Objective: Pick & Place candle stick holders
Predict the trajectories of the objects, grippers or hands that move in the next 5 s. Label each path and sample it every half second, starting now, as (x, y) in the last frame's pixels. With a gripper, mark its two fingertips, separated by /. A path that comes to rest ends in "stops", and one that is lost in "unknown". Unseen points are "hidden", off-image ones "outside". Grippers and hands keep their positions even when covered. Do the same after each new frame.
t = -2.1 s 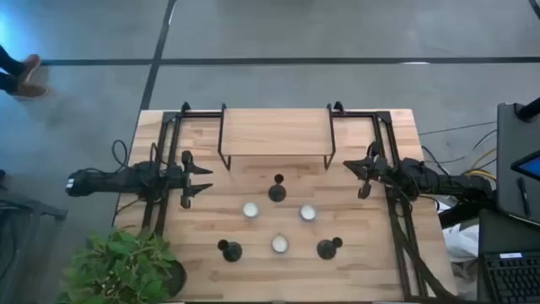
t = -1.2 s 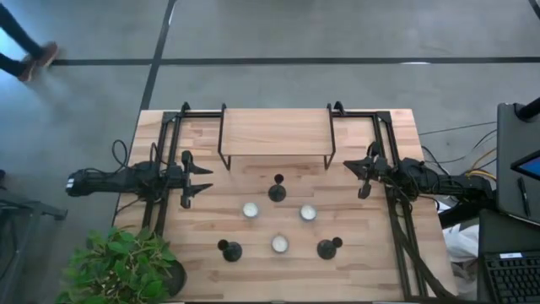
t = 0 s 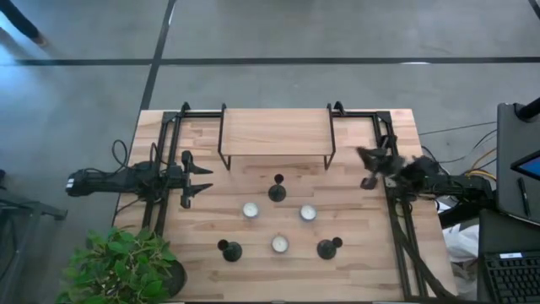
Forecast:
robot's right gripper: (357, 148)/(357, 148) (421, 131)/(421, 131) (452, 127)/(452, 127) (526, 109)/(524, 107) (521, 115)/(519, 113) (420, 131)/(419, 129) (347, 161)/(347, 160) (341, 166)/(341, 164) (336, 173)/(336, 172) (334, 178)/(334, 177) (334, 178)/(334, 177)

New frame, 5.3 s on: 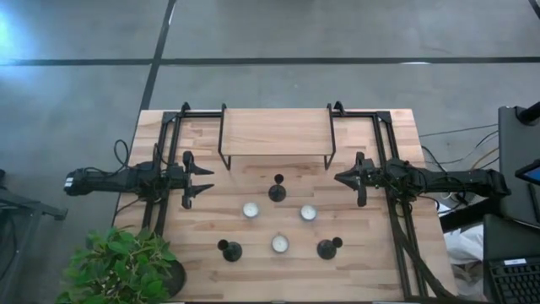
robot's right gripper: (334, 178)/(334, 177) (334, 178)/(334, 177) (334, 178)/(334, 177) (334, 178)/(334, 177) (334, 178)/(334, 177) (334, 178)/(334, 177) (334, 178)/(334, 177) (335, 175)/(335, 175) (358, 154)/(357, 153) (330, 159)/(330, 158) (317, 180)/(317, 180)

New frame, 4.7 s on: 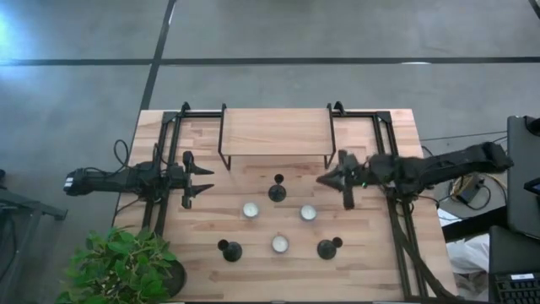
black candlestick holder: (278, 188) (278, 188) (278, 188) (278, 188) (278, 188) (278, 188) (277, 187) (284, 169) (303, 128) (309, 107) (311, 102)
robot's right gripper: (316, 182)/(316, 181) (312, 182)/(312, 182) (299, 186)/(299, 185) (287, 193)/(290, 187) (279, 189)/(282, 182) (275, 186)/(277, 180) (276, 186)/(276, 186) (282, 173)/(282, 173) (306, 122)/(306, 122) (309, 99)/(309, 99) (314, 94)/(314, 94)

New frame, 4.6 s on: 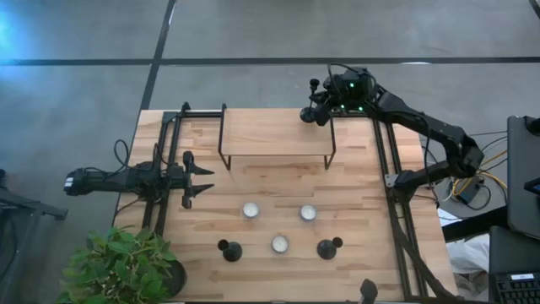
robot's right gripper: (310, 98)/(310, 98) (316, 94)/(316, 94) (317, 94)/(317, 94) (316, 96)/(316, 96) (317, 99)/(317, 99) (317, 101)/(317, 101) (317, 102)/(317, 102) (315, 101)/(318, 97) (317, 106)/(323, 99) (352, 123)/(357, 114) (378, 140)/(378, 133)

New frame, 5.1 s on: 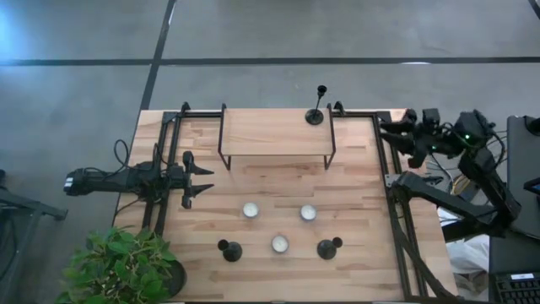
robot's right gripper: (378, 134)/(376, 126) (355, 135)/(349, 122) (328, 182)/(322, 171) (347, 201)/(345, 193) (360, 217)/(359, 213) (362, 229)/(361, 227) (355, 233)/(355, 231) (351, 244)/(350, 242) (343, 250)/(341, 241) (333, 249)/(331, 241) (330, 249)/(330, 246)

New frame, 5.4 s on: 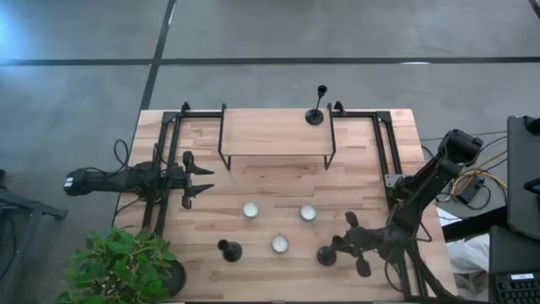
black candlestick holder: (329, 251) (325, 217) (311, 177) (302, 152) (299, 134) (297, 117) (308, 122) (321, 131) (309, 130) (296, 127) (297, 124)
robot's right gripper: (330, 248)/(330, 248) (330, 213)/(330, 213) (312, 169)/(313, 169) (301, 139)/(301, 139) (301, 118)/(301, 117) (296, 113)/(296, 113) (306, 121)/(306, 121) (323, 127)/(323, 126) (310, 126)/(310, 126) (299, 121)/(299, 121) (301, 118)/(301, 118)

